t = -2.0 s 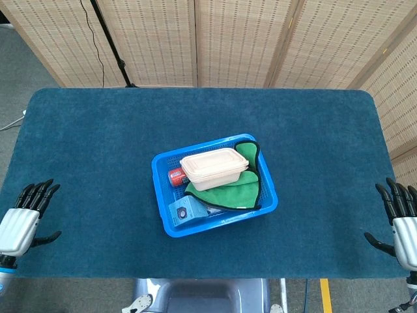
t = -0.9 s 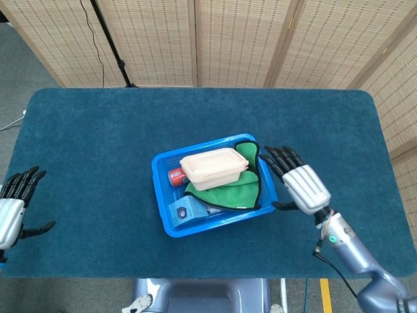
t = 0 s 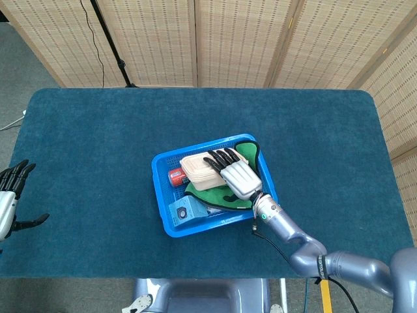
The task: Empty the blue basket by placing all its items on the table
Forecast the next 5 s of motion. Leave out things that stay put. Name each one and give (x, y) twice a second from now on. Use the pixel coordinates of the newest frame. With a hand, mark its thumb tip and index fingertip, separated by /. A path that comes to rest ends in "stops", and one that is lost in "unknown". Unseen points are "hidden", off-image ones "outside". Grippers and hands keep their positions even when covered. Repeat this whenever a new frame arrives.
stack of beige food containers: (214, 168) (210, 170) (205, 160) (260, 123) (320, 124) (318, 139) (317, 142) (317, 142) (317, 142) (317, 142) hidden
green cloth: (229, 183) (229, 183) (229, 183) (229, 183) (229, 183) (229, 183) (229, 182) (225, 180) (222, 178) (247, 155) (299, 149)
left robot hand: (49, 215)/(35, 164) (49, 213)/(36, 163) (51, 213)/(38, 164) (53, 215)/(42, 165) (55, 214)/(44, 165) (55, 214)/(45, 165) (54, 214)/(43, 165) (53, 213)/(43, 164) (55, 214)/(45, 165) (57, 216)/(48, 166) (60, 217)/(53, 167)
right robot hand: (223, 198)/(203, 158) (213, 186)/(199, 160) (213, 179)/(199, 151) (260, 146)/(251, 115) (310, 142)/(303, 110) (285, 162)/(269, 119) (241, 189)/(220, 153) (230, 185)/(218, 166) (226, 174)/(217, 163) (255, 148)/(247, 135) (311, 143)/(305, 126)

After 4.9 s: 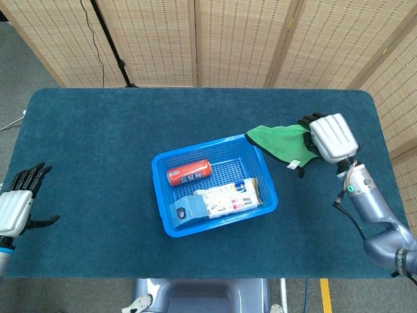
green cloth: (293, 143) (324, 170) (326, 176) stops
small light blue box: (189, 211) (189, 211) (189, 211) (189, 211) (189, 211) (189, 208) (191, 192) (159, 154) (122, 146) (96, 127) (98, 128)
left robot hand: (59, 217)/(51, 167) (63, 218)/(57, 169) (85, 217)/(87, 167) (142, 221)/(157, 175) (175, 223)/(197, 180) (193, 221)/(213, 185) (199, 198)/(211, 179) (168, 155)/(174, 141) (135, 152)/(135, 124) (140, 165)/(141, 126) (187, 193)/(202, 152)
right robot hand: (305, 136)/(298, 122) (337, 173)/(330, 140) (335, 186)/(330, 140) (346, 202)/(351, 153) (356, 205)/(368, 157) (358, 203)/(372, 154) (358, 202)/(373, 154) (357, 202)/(372, 154) (351, 204)/(363, 156) (350, 204)/(362, 157) (355, 202)/(369, 154)

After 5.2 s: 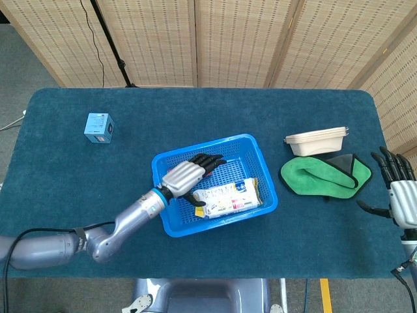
white and yellow packet: (228, 198) (228, 198) (230, 198) (229, 195) (223, 176) (181, 141) (132, 127) (133, 137) stops
red drink can: (190, 173) (190, 173) (190, 173) (190, 173) (190, 173) hidden (190, 173) (190, 173) (190, 173) (190, 173) (192, 181)
left robot hand: (205, 203)/(227, 162) (225, 210)/(243, 170) (231, 213)/(246, 173) (232, 211)/(246, 176) (226, 191)/(238, 157) (183, 156)/(191, 119) (139, 143)/(140, 107) (152, 166)/(157, 126) (183, 195)/(197, 156) (194, 201)/(206, 164) (199, 206)/(211, 168)
right robot hand: (357, 201)/(371, 153) (356, 200)/(371, 152) (358, 199)/(373, 151) (358, 199)/(373, 151) (356, 199)/(370, 151) (354, 201)/(366, 153) (351, 202)/(362, 153) (350, 201)/(362, 154) (353, 201)/(366, 153) stops

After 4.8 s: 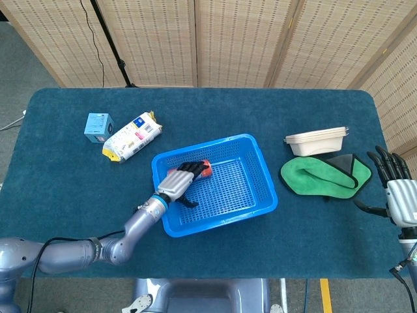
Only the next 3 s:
red drink can: (190, 173) (195, 191) (196, 195) (195, 188) (191, 161) (139, 157) (128, 171)
left robot hand: (197, 204)/(208, 167) (202, 207)/(214, 169) (199, 210)/(212, 174) (199, 198)/(209, 177) (195, 170)/(202, 146) (144, 167)/(147, 142) (131, 179)/(133, 146)

